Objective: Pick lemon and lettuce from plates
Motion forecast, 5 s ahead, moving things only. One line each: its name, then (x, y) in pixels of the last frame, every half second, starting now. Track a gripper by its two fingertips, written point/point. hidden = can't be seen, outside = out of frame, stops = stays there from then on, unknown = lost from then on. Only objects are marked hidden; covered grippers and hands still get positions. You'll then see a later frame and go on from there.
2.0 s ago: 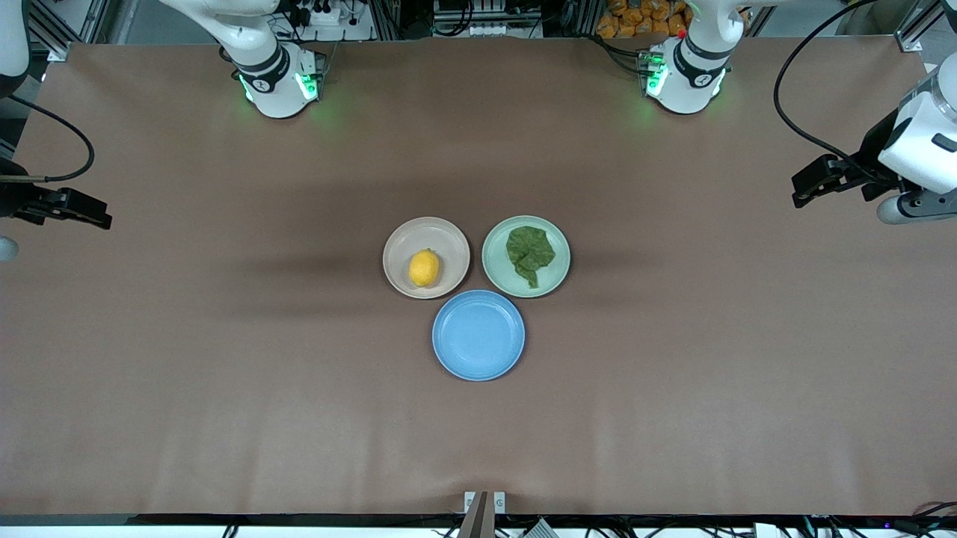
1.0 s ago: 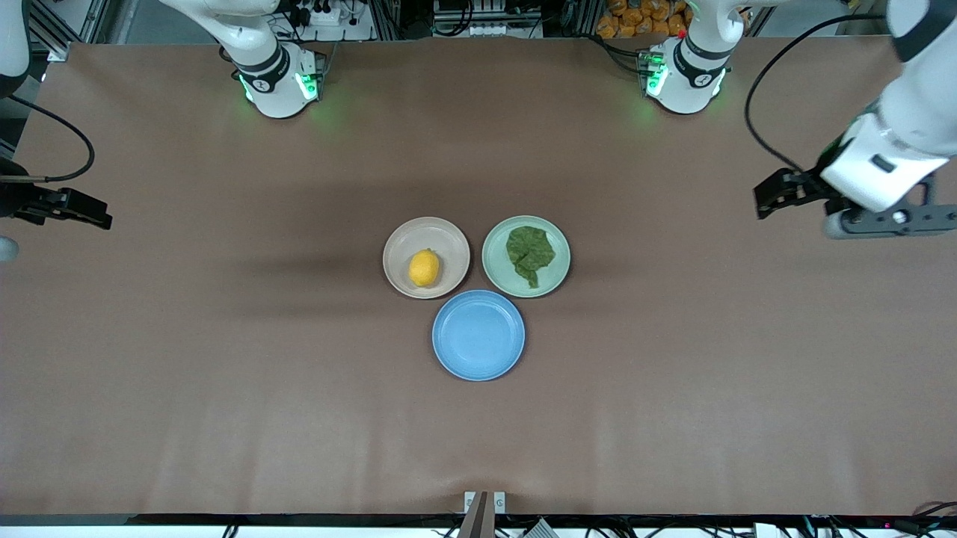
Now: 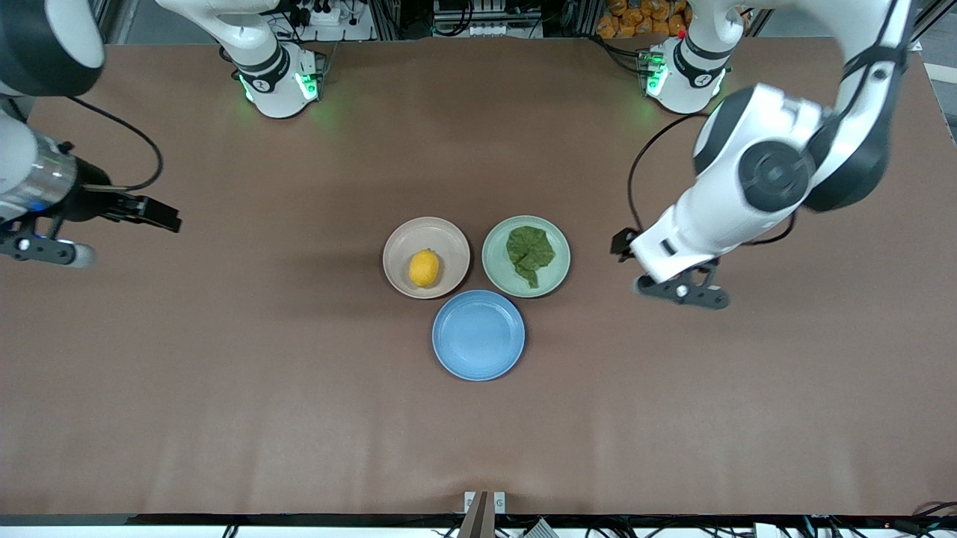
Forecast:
robot's left gripper: (623, 258)/(674, 268) (559, 276)/(603, 284) (519, 279)/(559, 283) (505, 270)/(545, 273) (504, 264)/(542, 263) (507, 260)/(539, 258) (518, 260)/(532, 259) (526, 260)/(528, 260) (527, 268)/(528, 267) (561, 283)/(562, 283) (613, 303)/(614, 303)
robot's right gripper: (121, 217)/(176, 226) (167, 222)/(218, 234) (214, 231)/(262, 244) (256, 244)/(301, 259) (289, 253)/(333, 269) (332, 264)/(372, 281) (359, 271)/(396, 289) (386, 264)/(420, 282) (402, 261)/(435, 278) (407, 260)/(439, 278) (413, 260)/(445, 278)

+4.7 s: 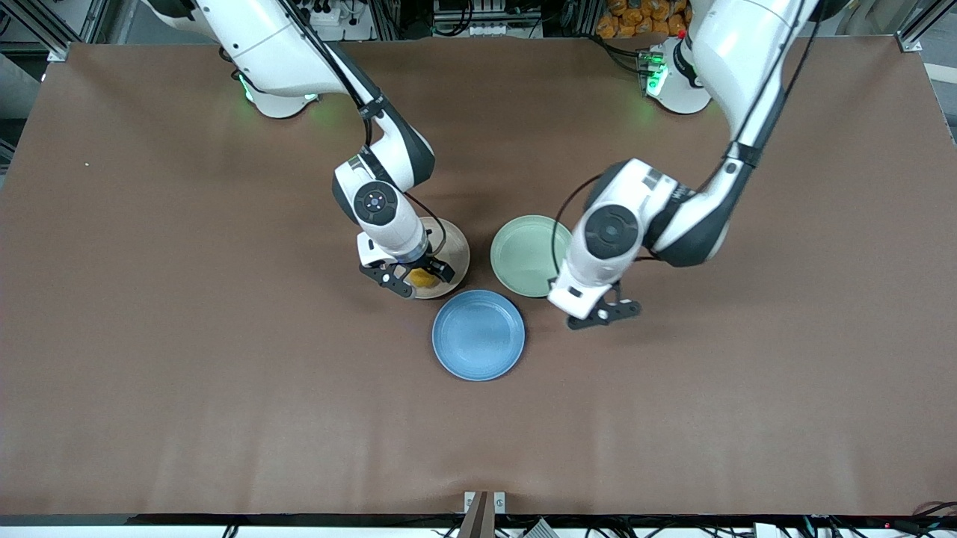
yellow lemon: (425, 269) (425, 269) (425, 269) (417, 269) (394, 269) (351, 257) (289, 238) (223, 222) (177, 215) (141, 211) (108, 210)
green lettuce leaf: hidden hidden (673, 308) (698, 311) (704, 313) (693, 316) stops
robot's left gripper: (576, 289)/(577, 288) (625, 305)/(626, 305) (672, 316)/(674, 316) (691, 319)/(693, 319) (699, 321)/(704, 321) (688, 326)/(723, 326) (702, 333)/(749, 332) (716, 337)/(766, 334) (736, 323)/(792, 319) (762, 296)/(823, 290) (762, 289)/(824, 283)
robot's right gripper: (412, 260)/(443, 277) (414, 262)/(445, 279) (417, 265)/(444, 280) (417, 269)/(436, 281) (389, 265)/(411, 277) (349, 253)/(374, 263) (290, 236)/(318, 242) (214, 218)/(244, 222) (179, 217)/(211, 216) (123, 210)/(156, 207) (113, 212)/(146, 209)

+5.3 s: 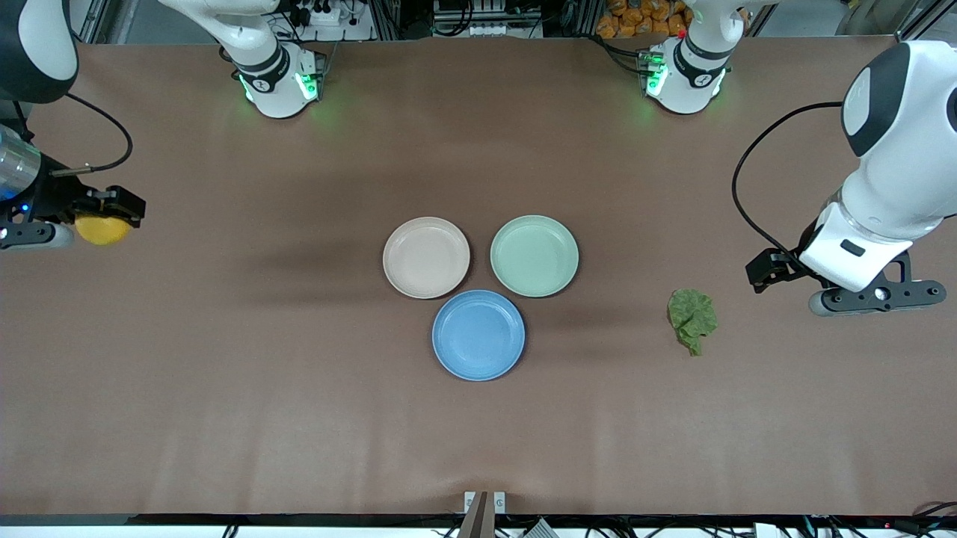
yellow lemon: (103, 221) (135, 251) (145, 265) (167, 270) (188, 273) (203, 271) (209, 272) (211, 275) stops
robot's left gripper: (758, 288)/(820, 283) (758, 288)/(819, 282) (766, 284)/(828, 278) (767, 259)/(830, 253) (767, 244)/(830, 237) (774, 232)/(838, 224) (788, 211)/(854, 202) (785, 201)/(852, 196) stops
robot's right gripper: (108, 227)/(142, 224) (137, 257)/(168, 254) (146, 268)/(175, 263) (166, 275)/(193, 271) (187, 275)/(213, 271) (200, 272)/(225, 268) (211, 277)/(235, 274) (205, 280)/(229, 276) (208, 281)/(231, 277) (213, 284)/(236, 280) (202, 284)/(238, 278)

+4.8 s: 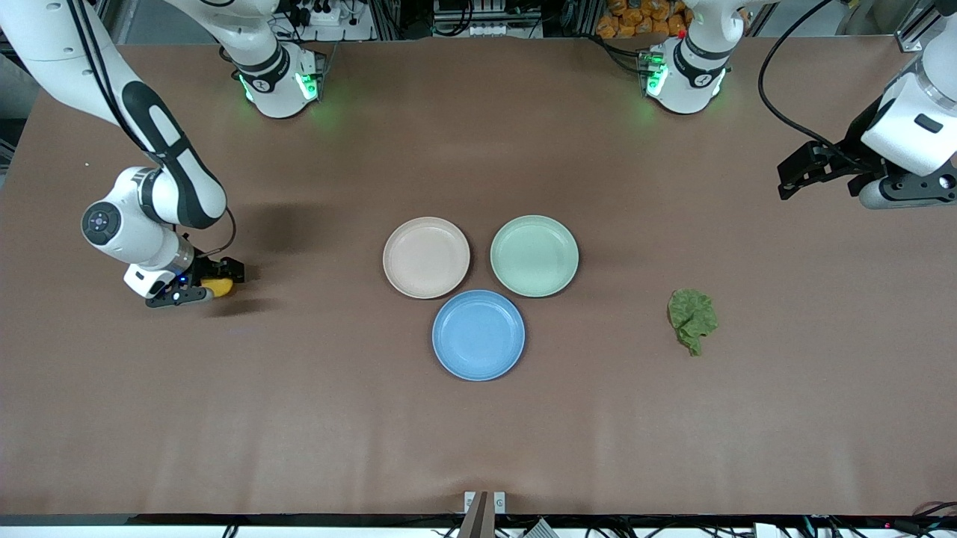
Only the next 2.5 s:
robot's right gripper: (204, 285)/(240, 279) (189, 288)/(226, 280) (162, 293)/(201, 285) (156, 290)/(199, 290) (138, 269)/(186, 269) (79, 245)/(133, 246)

